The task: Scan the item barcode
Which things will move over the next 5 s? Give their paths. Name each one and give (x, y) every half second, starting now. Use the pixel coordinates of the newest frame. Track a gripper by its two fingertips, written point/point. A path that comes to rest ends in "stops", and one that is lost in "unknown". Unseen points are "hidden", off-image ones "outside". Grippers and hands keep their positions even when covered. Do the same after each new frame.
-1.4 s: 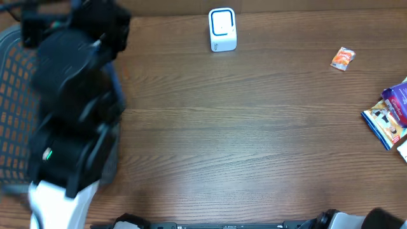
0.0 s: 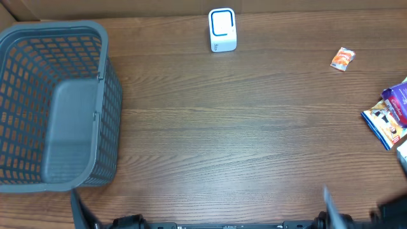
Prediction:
robot's left gripper: outside/(63, 190) (18, 214)/(93, 204) (12, 217)/(91, 206) (11, 218)/(91, 207) (11, 218)/(91, 207) (11, 218)/(91, 207) (48, 189)/(115, 188) (96, 153)/(144, 160) (107, 124)/(149, 131) stops
robot's right gripper: (326, 197)/(398, 163) outside/(391, 222) (317, 177)/(376, 150) (309, 130)/(351, 117) (302, 129)/(337, 121) (299, 131)/(330, 126) (298, 130)/(327, 128) stops

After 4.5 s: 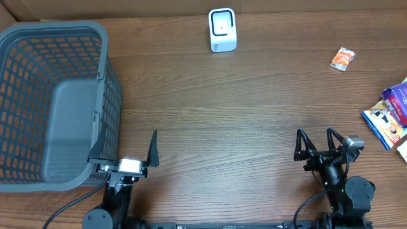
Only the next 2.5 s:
robot's right gripper: (298, 130)/(326, 128) (298, 130)/(326, 128) (302, 129)/(331, 129) (305, 128)/(337, 127) stops

